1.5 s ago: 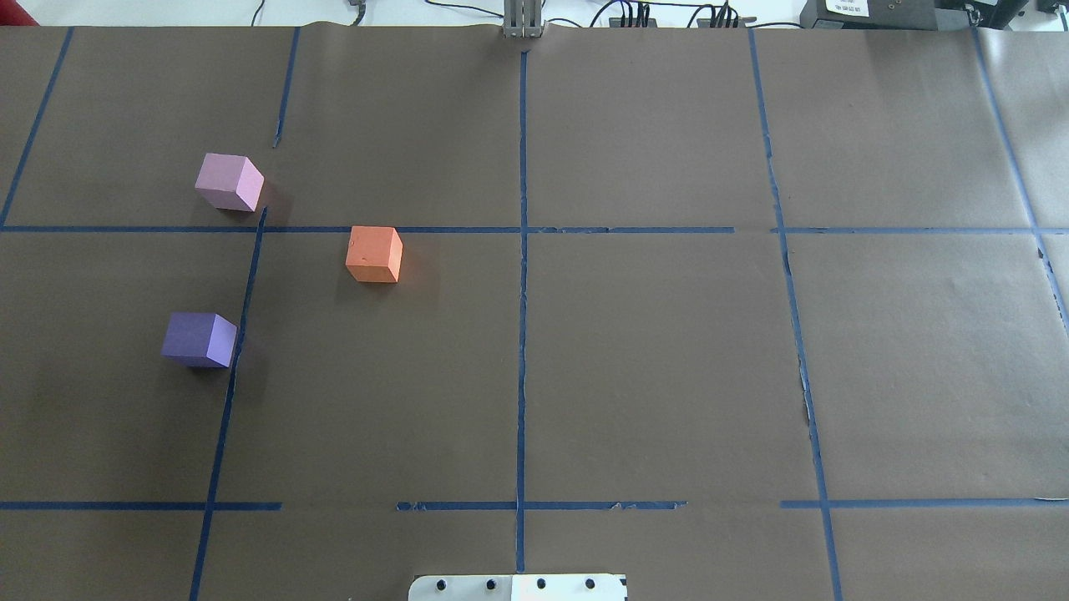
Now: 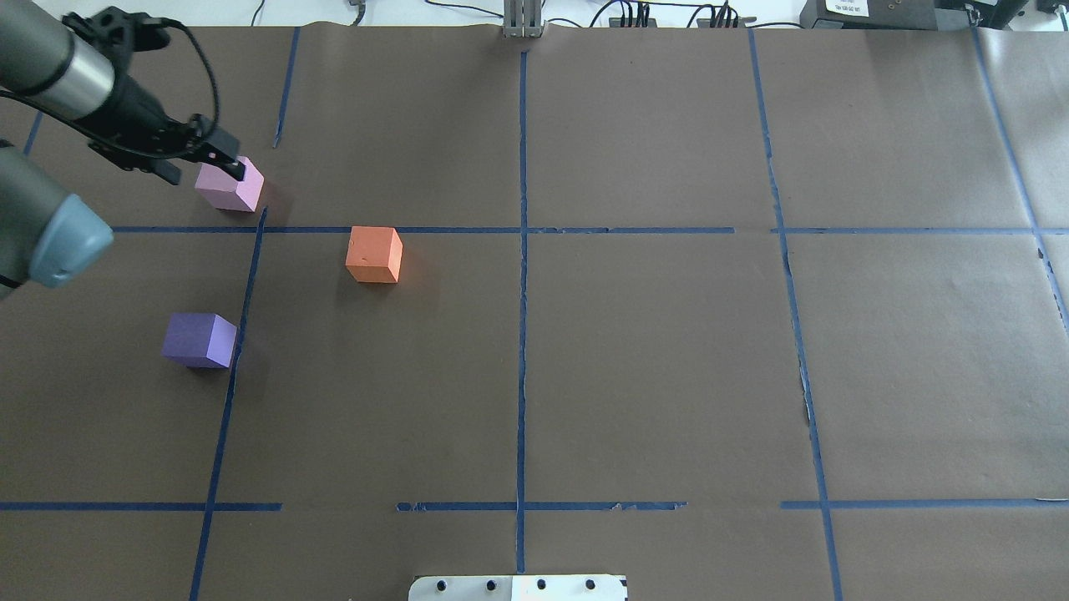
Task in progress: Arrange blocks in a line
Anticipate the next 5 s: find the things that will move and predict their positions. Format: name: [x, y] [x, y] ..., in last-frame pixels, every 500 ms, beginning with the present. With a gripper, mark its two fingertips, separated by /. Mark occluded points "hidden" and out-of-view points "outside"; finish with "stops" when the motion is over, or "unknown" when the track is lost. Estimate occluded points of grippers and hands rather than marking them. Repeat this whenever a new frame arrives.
orange block: [374, 254] [374, 254] [374, 254] [371, 251] [360, 241] [244, 258] [204, 267] stops
robot's left gripper: [183, 181]/[243, 178] [304, 225]/[364, 217] [336, 245]/[395, 238] [348, 267]/[404, 261] [348, 258]/[385, 253] [228, 269]/[265, 267] [185, 281]/[222, 280] [167, 269]/[226, 267] [57, 179]/[126, 176] outside outside

